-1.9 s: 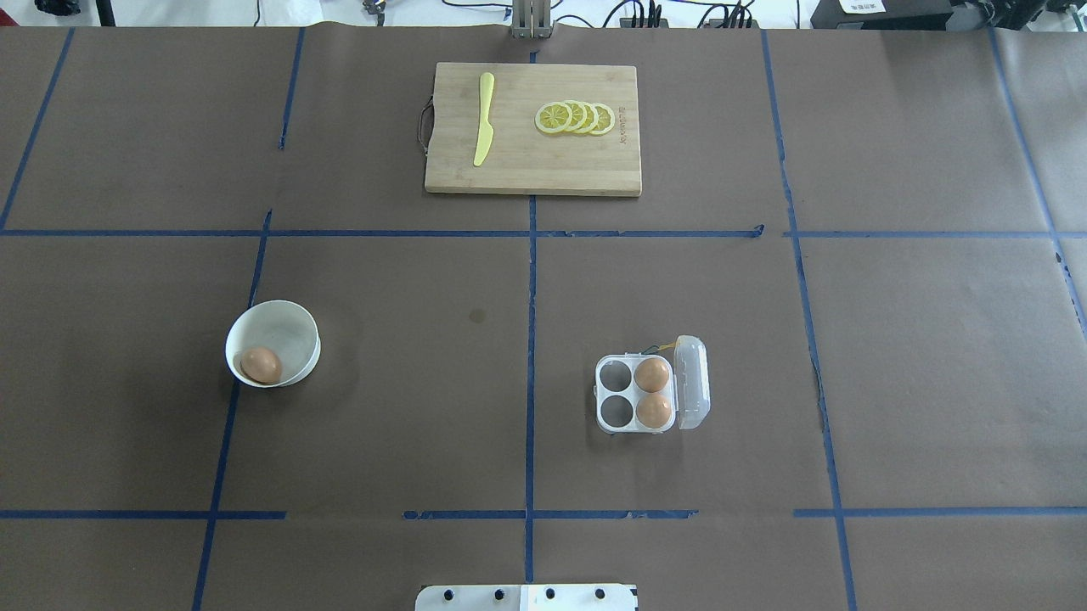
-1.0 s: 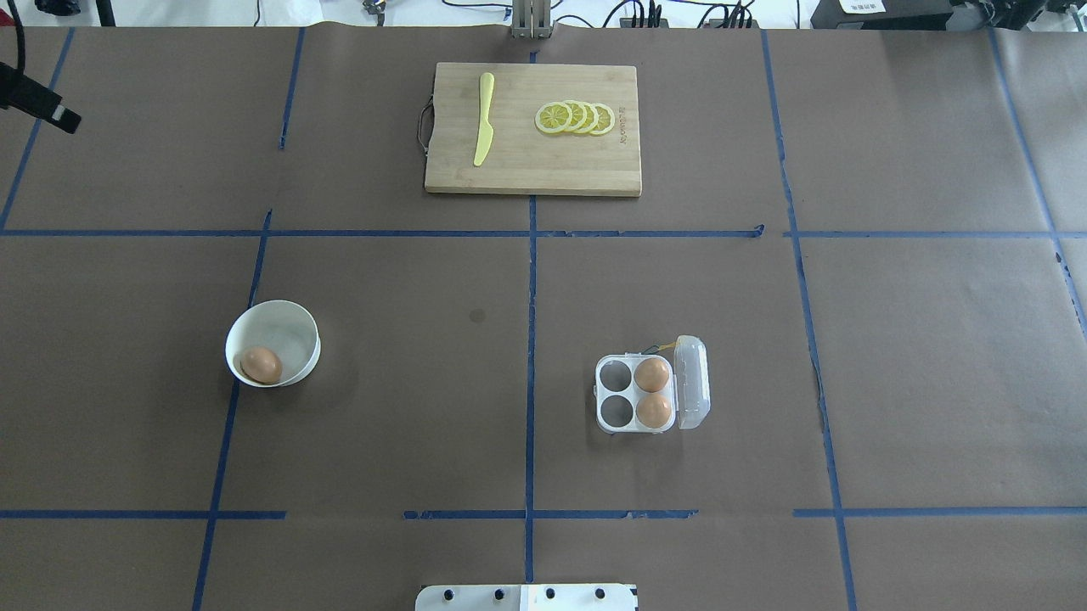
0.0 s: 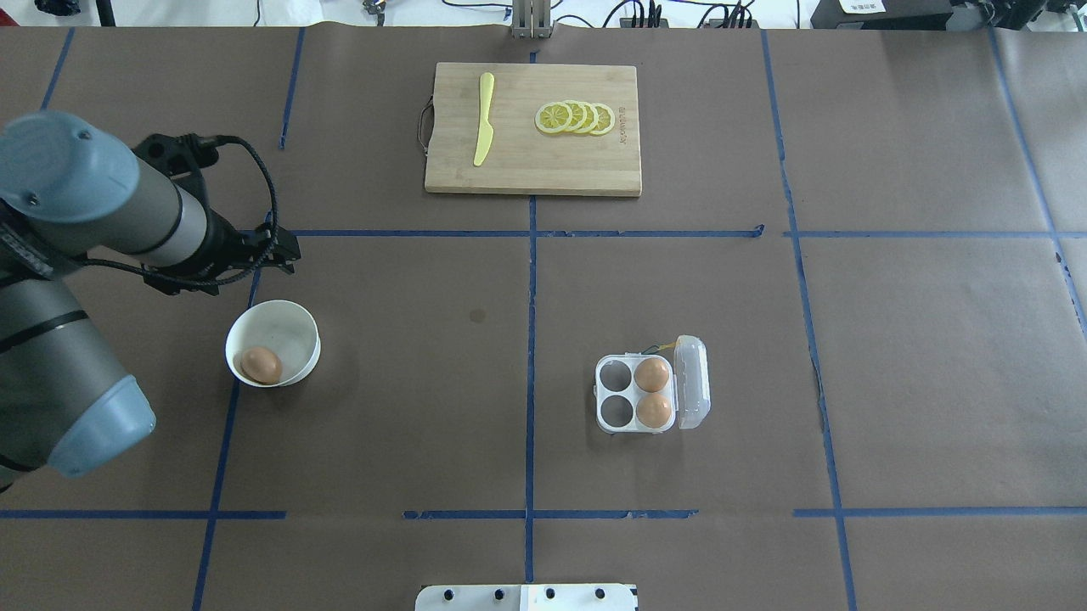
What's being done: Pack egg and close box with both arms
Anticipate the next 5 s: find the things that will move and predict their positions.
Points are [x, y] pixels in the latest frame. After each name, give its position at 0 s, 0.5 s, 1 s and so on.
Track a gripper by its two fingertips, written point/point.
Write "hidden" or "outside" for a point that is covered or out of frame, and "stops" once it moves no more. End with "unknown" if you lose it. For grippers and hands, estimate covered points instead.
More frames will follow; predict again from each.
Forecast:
robot's left gripper: [215, 281]/[285, 264] [235, 328]/[297, 310] [234, 336]/[294, 320] [240, 350]/[299, 334] [242, 353]/[297, 338] [242, 354]/[296, 339] [238, 357]/[292, 342] [244, 364]/[298, 349] [250, 372]/[302, 356] [255, 371]/[298, 359] [261, 369]/[295, 359]

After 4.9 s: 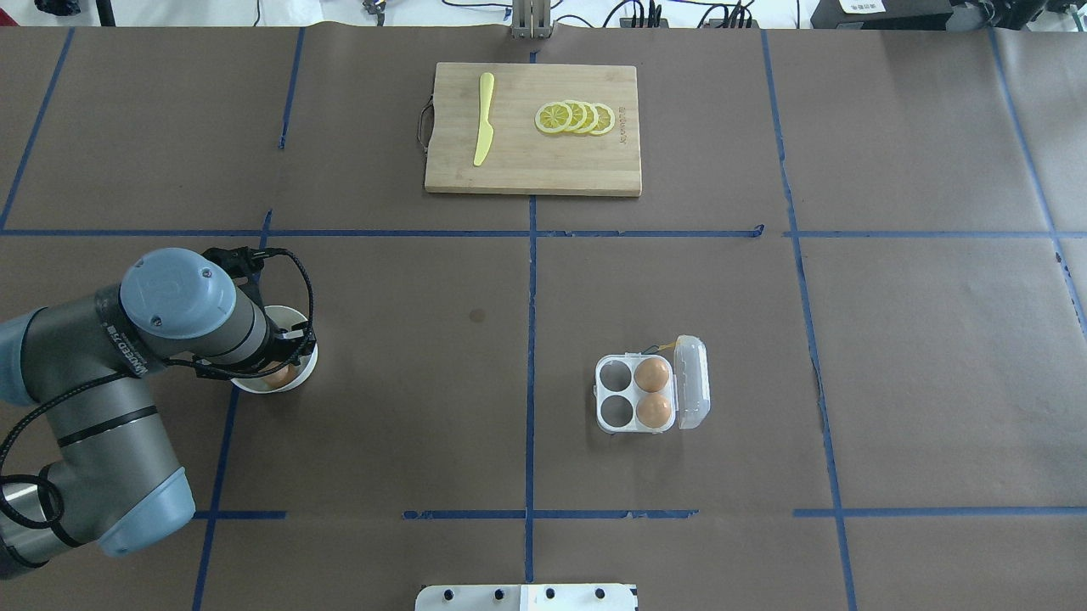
brown egg: [277, 370] [276, 365] [285, 324] [368, 286] [501, 296] [572, 330] [596, 347] [606, 351] [615, 355] [623, 355] [625, 355]
robot's left gripper: [260, 369]/[294, 359] [259, 362]/[294, 352] [249, 328]/[286, 316] [344, 273]/[380, 257] [489, 279]/[526, 271] [569, 332]/[605, 331] [600, 339]/[634, 343] [608, 342]/[642, 347] [607, 348]/[641, 353] [617, 348]/[650, 353] [616, 348]/[650, 353]

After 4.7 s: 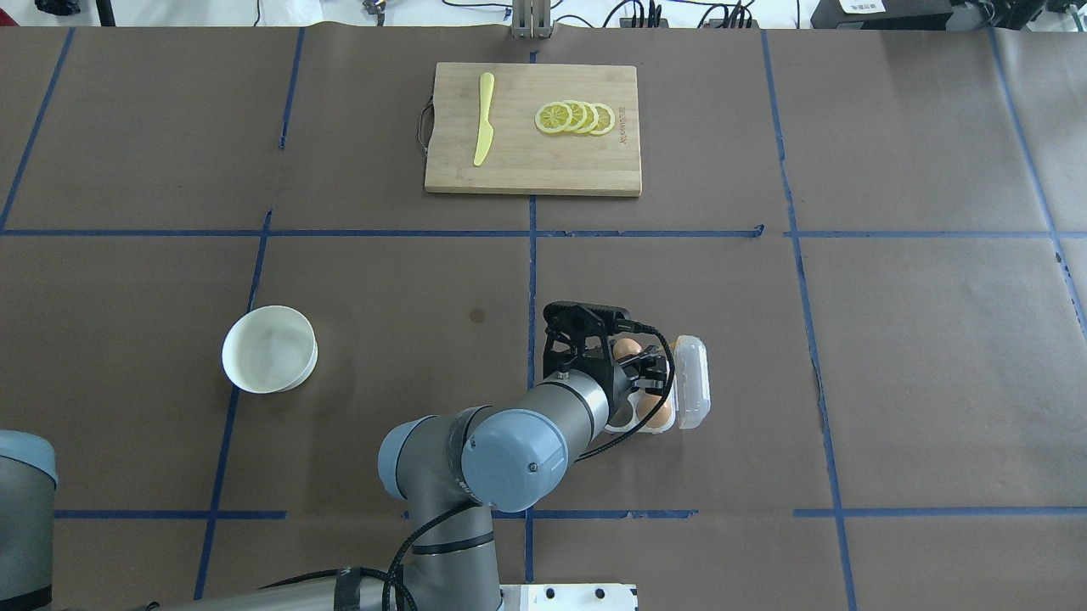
robot's left gripper: [617, 348]/[650, 353] [616, 348]/[650, 353] [609, 346]/[655, 353] [600, 336]/[664, 346] [573, 295]/[639, 306] [488, 226]/[556, 244] [346, 141]/[417, 168] [227, 72]/[301, 97] [192, 46]/[268, 72] [167, 46]/[242, 76] [160, 56]/[234, 84]
robot's right gripper: outside outside outside outside outside outside [912, 272]/[962, 281] [842, 353]/[846, 353] [749, 404]/[749, 404] [643, 386]/[643, 386] [566, 361]/[566, 361]

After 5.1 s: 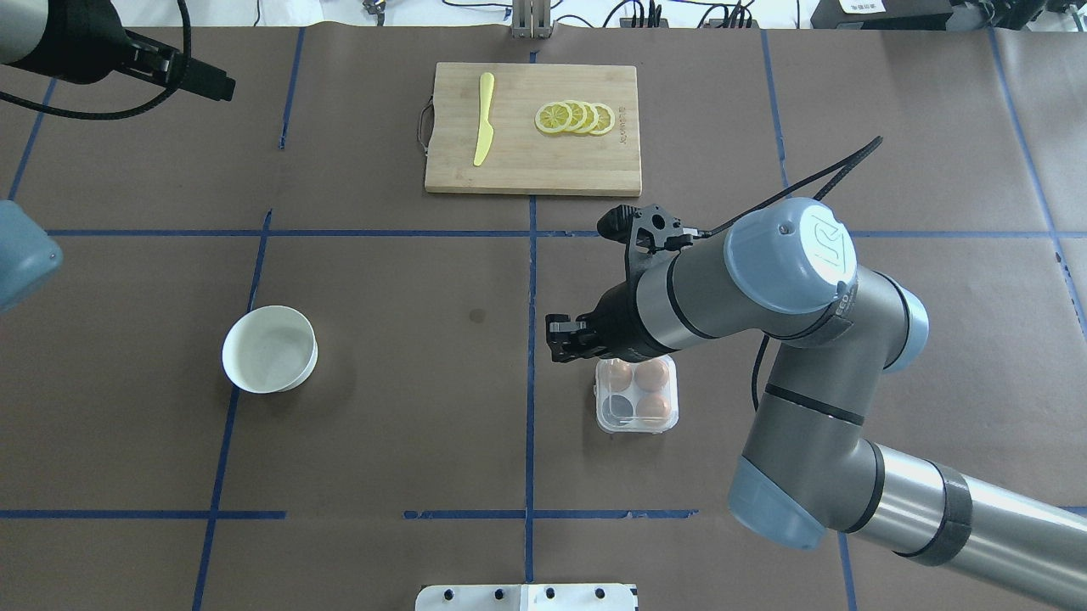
robot's left gripper: [155, 63]/[229, 91] [69, 105]/[143, 135] outside outside outside outside outside outside outside outside outside
robot's right gripper: [558, 356]/[563, 357] [559, 298]/[610, 309] [686, 229]/[760, 227] [919, 207]/[992, 187] [1085, 218]/outside outside outside outside stops

